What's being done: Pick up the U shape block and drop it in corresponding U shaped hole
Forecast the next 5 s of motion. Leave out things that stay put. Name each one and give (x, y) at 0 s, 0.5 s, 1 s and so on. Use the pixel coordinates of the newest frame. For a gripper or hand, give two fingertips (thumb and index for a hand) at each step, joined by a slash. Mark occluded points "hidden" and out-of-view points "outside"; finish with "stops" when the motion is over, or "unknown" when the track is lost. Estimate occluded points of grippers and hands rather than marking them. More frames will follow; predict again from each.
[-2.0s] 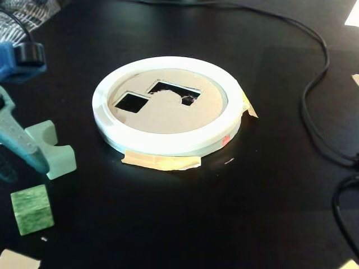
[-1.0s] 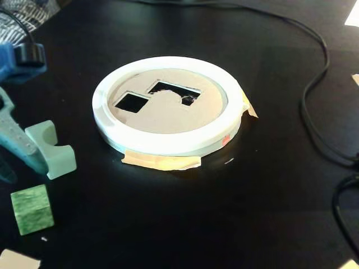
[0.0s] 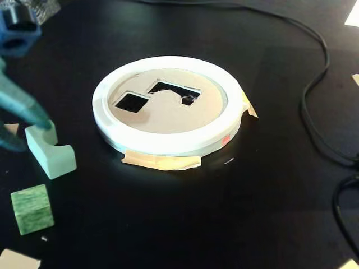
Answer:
mint green U-shaped block: (50, 150) (50, 150) (50, 150) (50, 150) (50, 150) (50, 150) (50, 150) (39, 157) (46, 153) (89, 124) (116, 85)
gripper: (38, 143)/(7, 168) (61, 68)/(34, 116) (63, 68)/(9, 116) (36, 106)/outside (38, 137)/outside (32, 143)/outside (32, 144)/outside (30, 159)/(21, 160) (31, 158)/(31, 158) (91, 127)/(91, 127) (132, 83)/(132, 83)

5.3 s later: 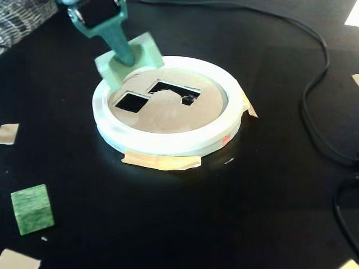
mint green U-shaped block: (130, 61) (150, 68) (170, 75) (173, 84) (172, 87) stops
gripper: (136, 68)/(136, 68) (168, 64)/(168, 64) (167, 81)/(167, 81) (176, 89)/(177, 82) (170, 94)/(172, 70) (174, 42)/(168, 17) (176, 43)/(171, 18) (161, 26)/outside (167, 17)/outside (167, 44)/outside (170, 55)/(166, 1)

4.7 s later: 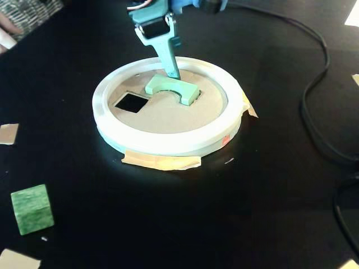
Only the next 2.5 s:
human hand: (20, 31)/(15, 44) (17, 32)/(13, 44) (10, 32)/(9, 48) (4, 33)/(8, 49) stops
gripper: (169, 54)/(165, 1) (178, 44)/outside (206, 27)/(158, 1) (188, 48)/(88, 74) (76, 42)/outside (31, 81)/outside

